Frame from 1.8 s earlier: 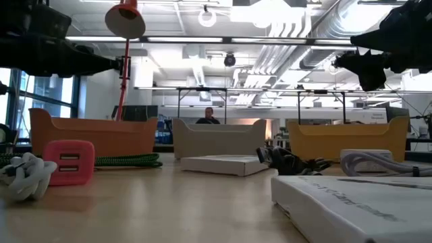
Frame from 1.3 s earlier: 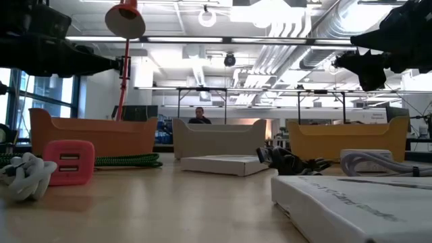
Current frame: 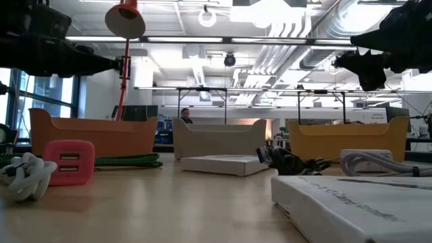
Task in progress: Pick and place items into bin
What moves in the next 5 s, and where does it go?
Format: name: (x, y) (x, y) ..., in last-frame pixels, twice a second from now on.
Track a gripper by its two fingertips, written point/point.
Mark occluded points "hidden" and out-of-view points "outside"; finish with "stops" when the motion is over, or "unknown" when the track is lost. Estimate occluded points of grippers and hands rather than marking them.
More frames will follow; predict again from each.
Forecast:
robot's left gripper: (117, 52)/(109, 51) (117, 51)/(109, 48) outside outside outside outside outside outside (87, 12)/outside (96, 74)/(81, 61) (108, 117)/(107, 115)
robot's right gripper: (350, 43)/(337, 61) (350, 43)/(337, 61) (350, 8)/(338, 36) outside/(339, 28) (347, 7)/(338, 33) outside/(333, 14) outside/(328, 17) outside/(332, 8) outside/(330, 9) outside/(331, 5) outside/(330, 9)

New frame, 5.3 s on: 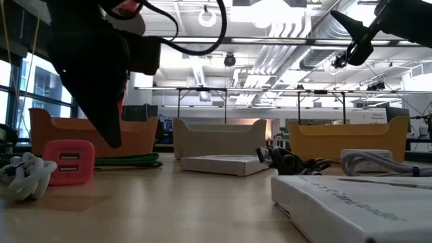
green braided cable: (82, 161) (84, 161) (85, 162) (88, 161) (95, 128) (103, 96) (110, 63) (102, 81) (102, 99) (98, 108) hidden
robot's left gripper: (115, 130)/(116, 128) (104, 145)/(100, 145) (103, 148)/(99, 149) (104, 148)/(103, 148) (123, 142)/(123, 142) (135, 119)/(135, 119) (122, 52)/(122, 51) (119, 76)/(119, 76) (107, 98)/(107, 98) (107, 99)/(105, 102) (122, 78)/(116, 80)

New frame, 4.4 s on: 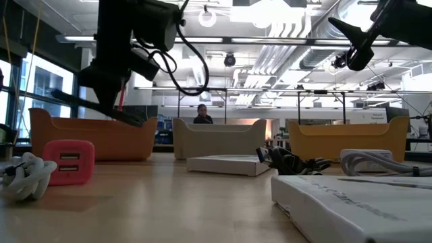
white bundled cable: (26, 177) (26, 177) (26, 177) (26, 177) (26, 177) (26, 177) (28, 176) (35, 173) (43, 170) (55, 152) (74, 109)
pink USB charger: (68, 163) (68, 163) (68, 163) (68, 163) (68, 163) (68, 163) (70, 163) (77, 162) (85, 161) (89, 161) (90, 160)
robot's left gripper: (107, 100)/(106, 101) (114, 88)/(108, 92) (129, 8)/(111, 0) outside (5, 75)/outside (40, 108)/outside (32, 117)/outside (34, 152)/outside (17, 160)/(4, 161) (17, 121)/(14, 120) (66, 61)/(65, 61)

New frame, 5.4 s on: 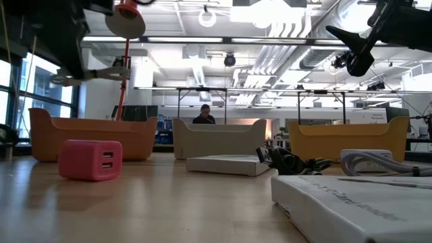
white bundled cable: (90, 76) (102, 102) hidden hidden hidden hidden hidden hidden hidden hidden hidden
lavender bundled cable: (400, 166) (400, 166) (400, 166) (400, 166) (400, 166) (400, 166) (397, 166) (392, 165) (387, 165) (377, 163) (375, 163)
robot's left gripper: (81, 65)/(81, 65) (98, 90)/(98, 90) (104, 99)/(103, 101) (121, 65)/(111, 63) (123, 36)/(116, 35) (122, 32)/(114, 31) stops
robot's right gripper: outside/(325, 24) outside/(325, 24) outside/(326, 23) outside/(329, 22) (365, 38)/(360, 69) (420, 125)/(409, 136) outside/(430, 164) (430, 183)/(414, 175) (413, 179)/(412, 179) (400, 175)/(398, 174) (398, 174)/(397, 173)

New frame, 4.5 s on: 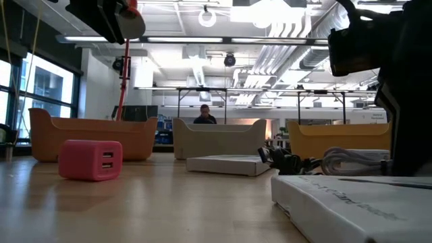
lavender bundled cable: (377, 163) (375, 163) (321, 114) (267, 64) (217, 81) (181, 97) (168, 126) (163, 157) stops
robot's left gripper: (122, 31)/(114, 29) (122, 31)/(114, 29) (122, 31)/(115, 29) (122, 28)/(114, 25) (111, 20)/(103, 16) (111, 23)/(104, 17) (112, 25)/(105, 19) (135, 10)/(121, 0) (152, 74)/(137, 73) (159, 107)/(145, 108) (154, 133)/(141, 133)
robot's right gripper: (400, 175)/(398, 174) (398, 174)/(397, 173) (365, 111)/(364, 112) (267, 65)/(267, 66) (209, 70)/(210, 71) (175, 101)/(176, 102) (169, 98)/(173, 104) (242, 91)/(242, 99) (324, 72)/(319, 80) outside/(423, 39) outside

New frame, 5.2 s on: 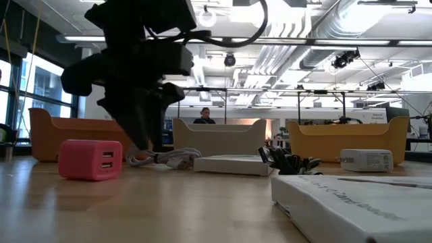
lavender bundled cable: (163, 157) (163, 158) (172, 146) (189, 79) (150, 82) (100, 100) hidden hidden hidden hidden hidden
robot's left gripper: (157, 132)/(145, 132) (154, 150)/(142, 151) (153, 143)/(152, 143) (179, 71)/(178, 71) (138, 72)/(138, 72) (92, 92)/(91, 92) (91, 91)/(86, 93) (109, 82)/(105, 80) (113, 76)/(109, 72) (112, 70)/(106, 65) (101, 64)/(93, 56)
robot's right gripper: outside outside outside (420, 27)/(410, 39) outside outside (325, 35)/(319, 46) (339, 83)/(322, 90) (331, 137)/(313, 139) (313, 150)/(298, 151) (293, 169)/(280, 167)

